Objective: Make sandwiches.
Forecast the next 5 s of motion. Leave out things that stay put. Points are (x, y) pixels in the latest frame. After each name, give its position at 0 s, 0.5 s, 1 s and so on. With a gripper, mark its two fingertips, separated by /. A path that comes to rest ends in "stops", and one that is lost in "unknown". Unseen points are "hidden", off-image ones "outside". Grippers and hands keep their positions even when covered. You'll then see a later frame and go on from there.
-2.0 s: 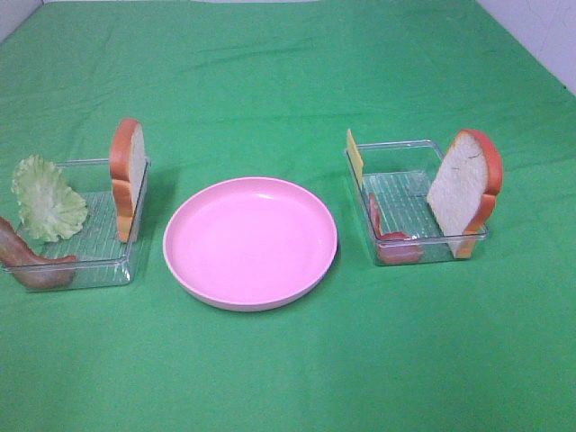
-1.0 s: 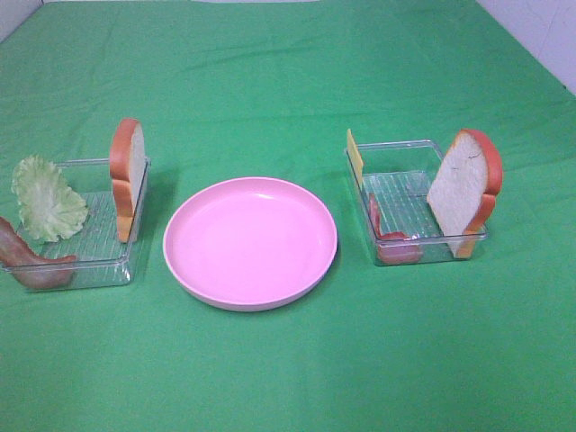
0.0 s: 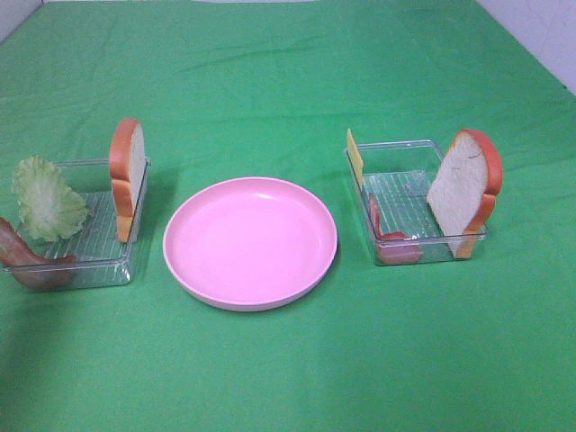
bread slice: (128, 178) (128, 178) (128, 178) (128, 178) (126, 179) (122, 169) (117, 144) (161, 123) (232, 177) (277, 219) (271, 225)
left gripper: outside (16, 64)/(103, 80) (71, 126)/(152, 142) (87, 174)/(161, 189) (102, 173)/(145, 184) (106, 159)/(133, 168) (97, 131)/(126, 141) (138, 105)/(168, 114) (214, 172)/(239, 174) (258, 213)/(283, 214) (243, 220)/(290, 214)

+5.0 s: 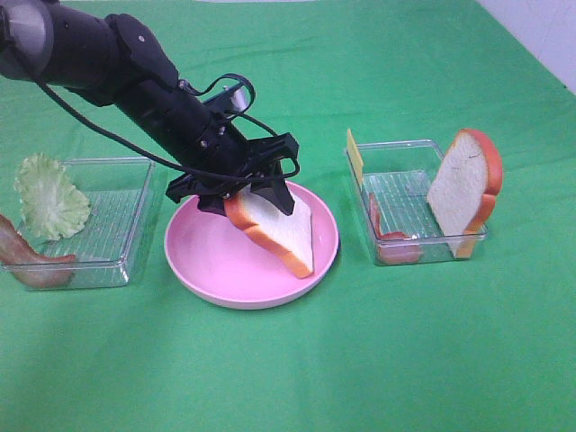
bread slice: (271, 225) (255, 229) (249, 241) stops
lettuce leaf: (51, 198) (51, 198) (51, 198) (51, 198) (51, 198) (51, 198) (53, 199) (52, 196) (109, 192) (195, 187) (281, 181)
left gripper: (243, 220)/(290, 214) (193, 211)/(262, 210) (108, 173)/(180, 188) (0, 140)/(44, 147) (0, 157)/(44, 161) (5, 181)/(75, 186) (27, 185)/(49, 188) (31, 184)/(40, 187) (89, 180)/(98, 182) (179, 173)/(188, 175) (269, 167)/(277, 168)

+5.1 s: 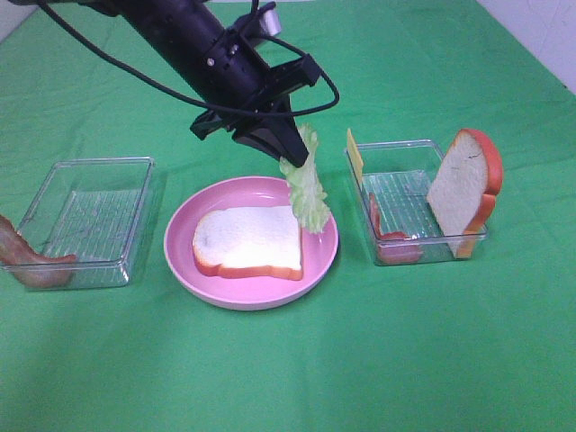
lettuce leaf: (304, 180) (291, 198) (279, 215) (270, 223) (265, 230) (261, 233) stops
left gripper: (292, 166)/(301, 166) (277, 183)/(285, 185) (262, 200)/(269, 202) (246, 210)/(253, 212) (185, 193)/(216, 199) (83, 153)/(159, 166) (14, 173)/(47, 184) (0, 225)/(20, 230) (0, 245)/(26, 247) (0, 243)/(18, 245) (0, 236)/(7, 238)

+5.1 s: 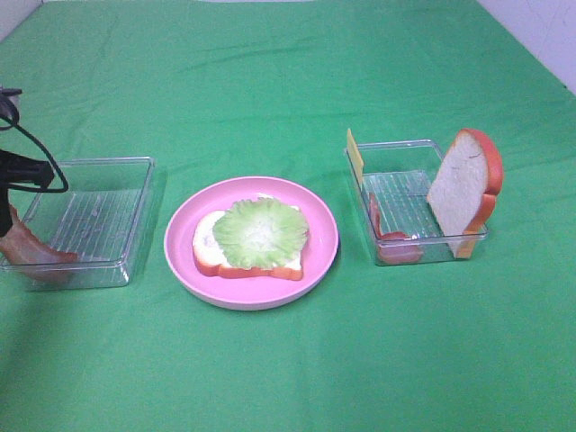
bacon strip: (32, 250) (59, 153) (197, 107) (292, 150) (306, 189) (296, 208) (268, 213) (258, 218) (251, 224) (245, 229) (245, 229)
left gripper: (0, 234)/(4, 237) (44, 146)/(53, 148) (182, 99)/(190, 99) (286, 142)/(294, 143) (301, 179)/(308, 179) (284, 194)/(291, 194) (247, 194)/(253, 195) (233, 199)/(239, 200) (187, 157)/(231, 166) (135, 116)/(217, 132) (47, 114)/(108, 127)

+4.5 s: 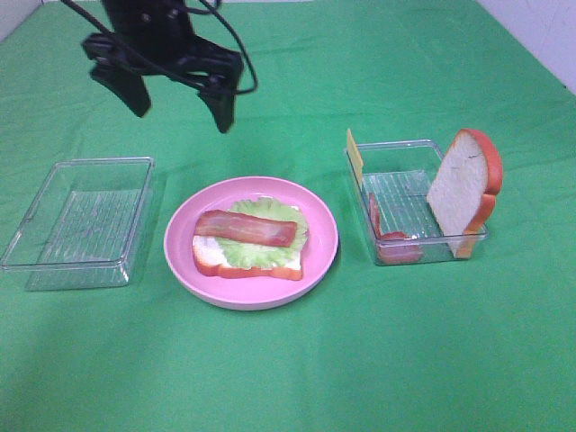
left gripper: (141, 116)/(224, 132) (53, 114)/(116, 127) (0, 112)/(50, 124) outside outside outside outside outside outside outside outside

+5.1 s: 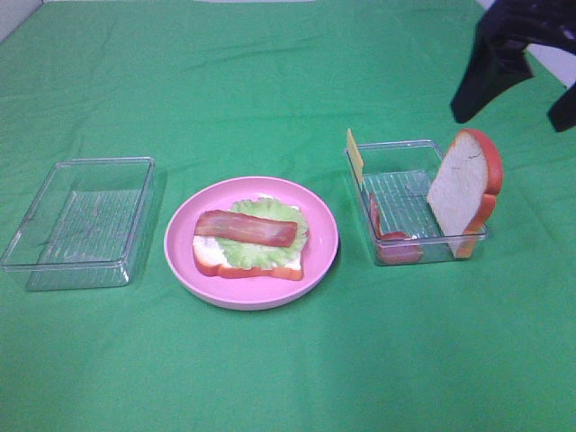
bacon strip: (390, 237) (390, 237) (390, 237) (390, 237) (390, 237) (389, 237) (388, 238) (378, 214) (323, 158) (237, 161) (187, 195)
right gripper: (459, 121)/(556, 131) (335, 141)/(421, 141) (319, 195)/(399, 192) (319, 220)/(385, 217) (328, 224)/(381, 220) (342, 224)/(375, 220) (356, 224)/(371, 221) (364, 193)/(371, 191) (326, 120)/(332, 121) (241, 117)/(247, 120) (184, 151)/(190, 154)

